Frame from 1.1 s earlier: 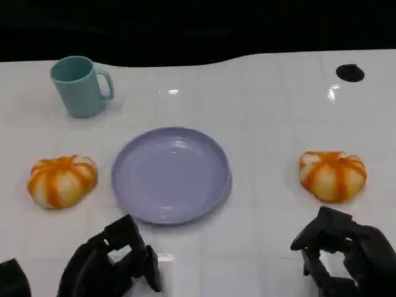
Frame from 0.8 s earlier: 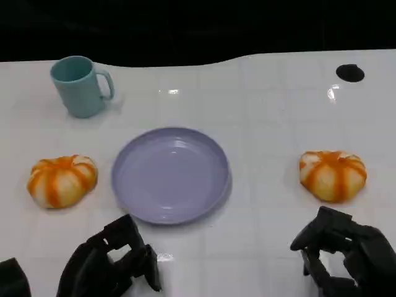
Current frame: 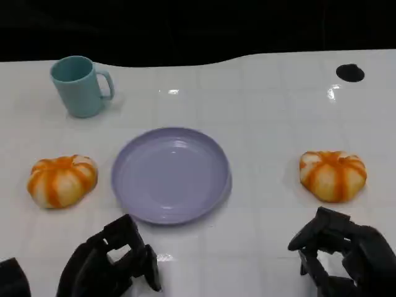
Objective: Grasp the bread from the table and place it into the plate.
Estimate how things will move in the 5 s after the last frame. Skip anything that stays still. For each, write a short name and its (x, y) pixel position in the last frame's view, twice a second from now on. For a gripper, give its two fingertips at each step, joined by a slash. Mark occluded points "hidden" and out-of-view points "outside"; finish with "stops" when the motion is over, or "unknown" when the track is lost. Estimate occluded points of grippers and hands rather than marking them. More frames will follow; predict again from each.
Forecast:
orange-striped bread roll: (333, 176) (333, 176) (333, 176) (333, 176) (333, 176) (333, 175) (332, 173) (330, 170) (327, 165) (324, 160) (299, 156)
right gripper: (300, 250)/(288, 249) (295, 236)/(283, 213) (310, 219)/(300, 167) (316, 214)/(305, 151) (317, 214)/(300, 147) (317, 209)/(298, 145) (319, 205)/(304, 146) (320, 201)/(308, 147) (315, 195)/(306, 150) (309, 189)/(303, 153) (285, 185)/(279, 154)

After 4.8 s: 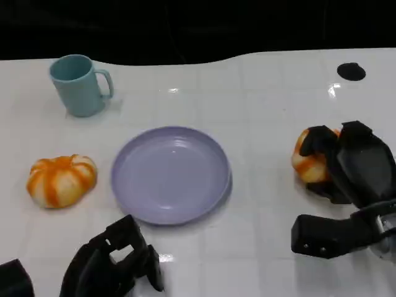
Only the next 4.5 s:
orange-striped bread roll: (322, 157) (264, 155) (217, 158) (195, 171) (185, 182) (179, 189) stops
right gripper: (306, 186)/(301, 155) (254, 184)/(244, 154) (211, 187)/(198, 158) (190, 192)/(177, 155) (181, 191)/(171, 134) (187, 195)/(177, 128) (215, 206)/(202, 151) (246, 225)/(233, 192) (278, 244)/(264, 232) (297, 255)/(283, 257)

